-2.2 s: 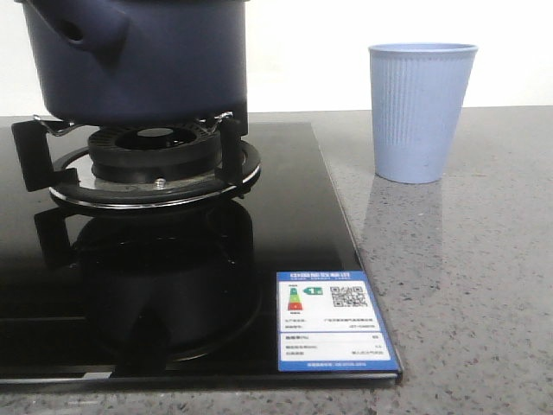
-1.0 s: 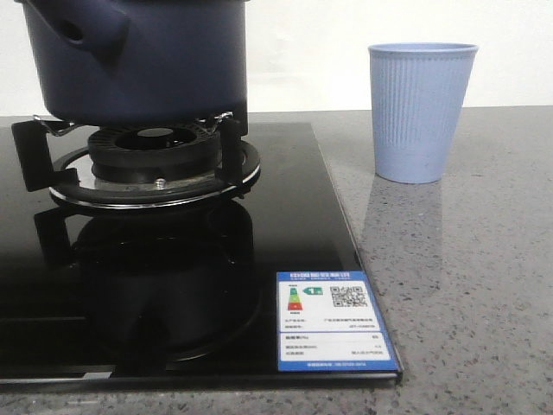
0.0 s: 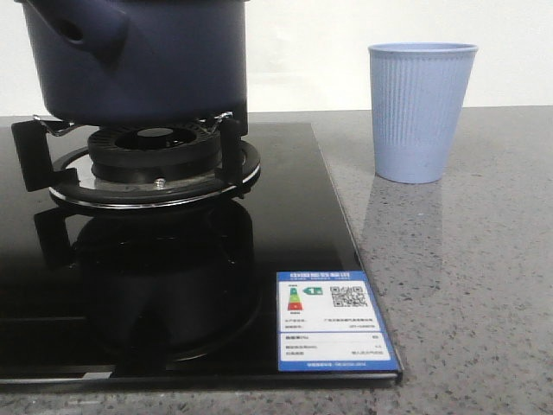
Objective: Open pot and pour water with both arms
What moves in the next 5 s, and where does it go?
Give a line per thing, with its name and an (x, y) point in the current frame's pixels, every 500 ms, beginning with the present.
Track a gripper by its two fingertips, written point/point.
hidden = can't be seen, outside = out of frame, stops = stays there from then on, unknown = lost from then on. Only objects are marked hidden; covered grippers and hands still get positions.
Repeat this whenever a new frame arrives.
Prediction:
right black gripper: outside outside outside outside outside outside outside outside (474, 28)/(531, 19) (440, 68)/(502, 59) (391, 124)/(460, 117)

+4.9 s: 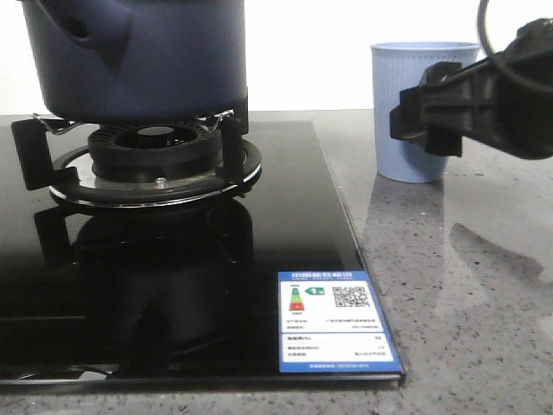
light blue ribbed cup: (419, 112) (415, 111) (408, 108) (413, 104) (413, 104) (404, 50) (339, 0) hidden hidden hidden hidden
right black gripper: (394, 123)/(462, 112) (380, 129)/(450, 124) (368, 134)/(437, 130) (372, 128)/(441, 126) (372, 128)/(441, 126) (370, 81)/(434, 73) outside outside outside outside outside

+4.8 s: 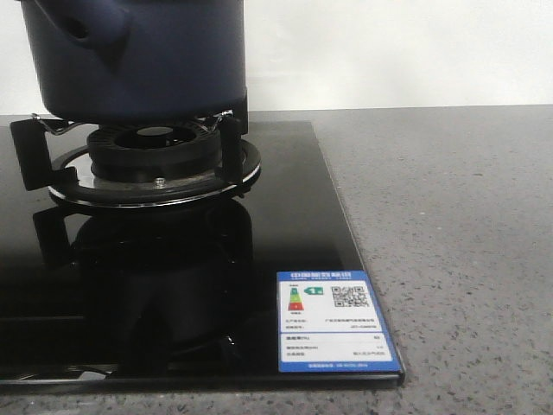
light blue ribbed cup: hidden hidden hidden hidden hidden hidden hidden (522, 56) (516, 94) (519, 112) (521, 112)
right black gripper: outside outside outside outside outside outside outside (483, 87)/(549, 84) (476, 126)/(544, 121) (479, 164)/(549, 159) (522, 193)/(551, 190)

